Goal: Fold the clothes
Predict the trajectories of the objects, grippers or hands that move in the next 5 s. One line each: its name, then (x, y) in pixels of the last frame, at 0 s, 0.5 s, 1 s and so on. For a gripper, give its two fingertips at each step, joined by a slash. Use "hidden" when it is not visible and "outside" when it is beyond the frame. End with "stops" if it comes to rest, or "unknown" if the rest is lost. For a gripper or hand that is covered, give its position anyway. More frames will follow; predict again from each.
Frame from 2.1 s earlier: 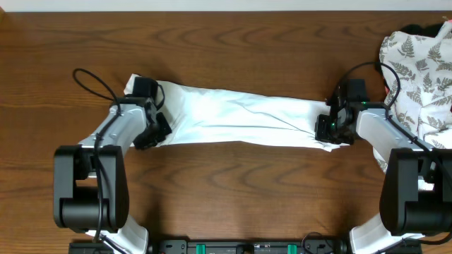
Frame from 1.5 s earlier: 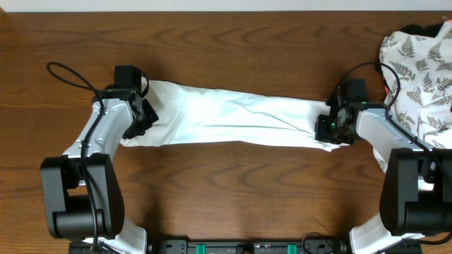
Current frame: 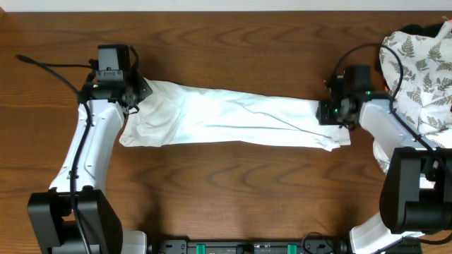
white printed T-shirt: (225, 118) (225, 118) (225, 117) (224, 111) (225, 108) (226, 108) (226, 108) (226, 108) stops
robot's left gripper: (133, 91)/(134, 90) (135, 91)/(136, 91) (135, 91)/(136, 91) (135, 91)/(136, 91) (135, 92)/(136, 91) (132, 98)/(142, 92) (133, 102)/(146, 94) (133, 103)/(146, 94) (133, 103)/(147, 94) (133, 102)/(146, 94) (148, 98)/(159, 93)
robot's right gripper: (319, 115)/(329, 115) (316, 112)/(316, 112) (306, 130)/(306, 130) (304, 110)/(304, 110) (301, 107)/(307, 107) (317, 102)/(328, 103) (332, 98)/(351, 101) (331, 95)/(351, 97) (323, 102)/(342, 102) (327, 102)/(330, 102) (330, 102)/(330, 102)

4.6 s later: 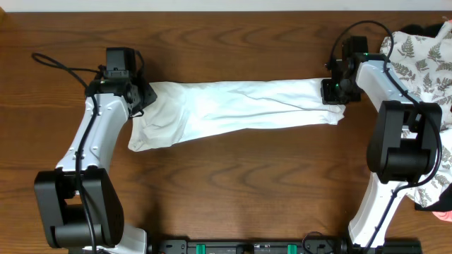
white printed T-shirt: (228, 108) (230, 107) (245, 107) (263, 105) (260, 103) (247, 104) (239, 104) stops
robot's left gripper: (135, 101)/(146, 95) (151, 98)/(162, 93) (153, 98)/(164, 93) (144, 99)/(160, 91) (136, 99)/(154, 91) (127, 101)/(144, 91) stops
robot's right gripper: (328, 102)/(328, 102) (330, 101)/(330, 101) (346, 102)/(346, 102) (369, 104)/(369, 104) (353, 79)/(353, 79) (299, 79)/(299, 79) (287, 90)/(287, 90) (278, 93)/(282, 91) (258, 93)/(277, 86) (268, 94)/(279, 90) (267, 105)/(278, 101)

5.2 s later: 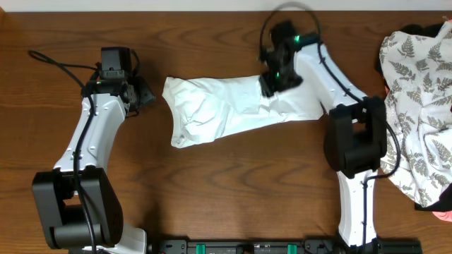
white printed T-shirt: (239, 104) (239, 104) (239, 104) (239, 104) (255, 100) (276, 94) (278, 93) (250, 103) (232, 112) (224, 121) (217, 127)
robot's left gripper: (127, 101)/(145, 92) (127, 101)/(145, 92) (127, 101)/(145, 92) (127, 101)/(145, 92) (127, 102)/(145, 92) (129, 100)/(147, 91) (130, 99)/(148, 89) (130, 99)/(148, 89) (137, 97)/(147, 92) (143, 96)/(150, 92) (146, 94)/(148, 93)
robot's right gripper: (264, 95)/(280, 89) (293, 70)/(315, 66) (304, 95)/(324, 94) (300, 103)/(318, 103) (313, 103)/(313, 103) (353, 95)/(353, 95) (331, 69)/(331, 69) (262, 82)/(262, 82) (246, 93)/(246, 93) (237, 101)/(237, 101) (227, 110)/(227, 110)

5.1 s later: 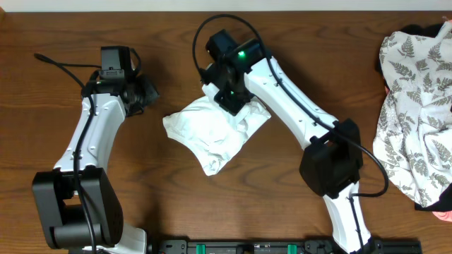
white printed T-shirt: (216, 128) (232, 115) (267, 96) (287, 84) (284, 87) (281, 89) (277, 92) (265, 97) (256, 104) (258, 101) (259, 100)
robot's left gripper: (146, 94)/(148, 93) (192, 96)/(192, 96) (205, 99)/(206, 99) (201, 99)/(203, 99) (187, 97)/(191, 96) (184, 97)/(188, 96) (184, 97)/(188, 96) (176, 95)/(179, 94) (175, 95)/(179, 94) (176, 92)/(180, 90) (207, 97)/(220, 94)
robot's right gripper: (231, 107)/(231, 107) (278, 74)/(278, 74) (331, 59)/(331, 59) (341, 45)/(341, 45) (288, 57)/(288, 57) (310, 53)/(310, 53) (317, 63)/(317, 63) (283, 76)/(283, 76) (251, 109)/(257, 100) (238, 111)/(246, 101) (273, 74)/(296, 65)

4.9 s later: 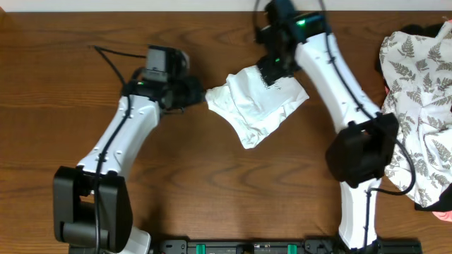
white printed T-shirt: (259, 100) (259, 100) (259, 100) (259, 101) (257, 103) (252, 107) (248, 110) (246, 112) (245, 112) (235, 110) (228, 109)
robot's left gripper: (196, 93)/(208, 90) (230, 100)/(244, 98) (234, 93)/(249, 91) (241, 95)/(242, 95) (242, 97)/(242, 97) (241, 93)/(242, 93) (235, 101)/(236, 101) (229, 104)/(230, 104) (225, 116)/(226, 116) (217, 114)/(218, 114) (200, 106)/(202, 106)
robot's right gripper: (264, 79)/(285, 68) (305, 63)/(331, 59) (309, 64)/(335, 60) (314, 67)/(322, 66) (293, 77)/(293, 77) (285, 85)/(285, 85) (283, 86)/(283, 86) (276, 96)/(276, 96) (275, 105)/(275, 105) (274, 104)/(274, 104) (272, 102)/(272, 102)

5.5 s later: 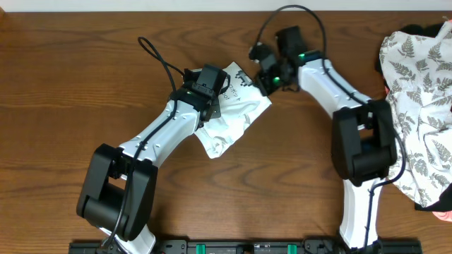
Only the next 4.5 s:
robot's left gripper: (200, 106)/(202, 106) (200, 110)/(202, 109) (192, 111)/(197, 110) (166, 97)/(172, 96) (183, 93)/(189, 92) (183, 97)/(189, 96) (204, 94)/(211, 93) (212, 119)/(218, 119) (218, 126)/(218, 126) (219, 125)/(220, 125)
robot's right gripper: (252, 84)/(252, 84) (239, 88)/(239, 88) (239, 92)/(239, 92) stops

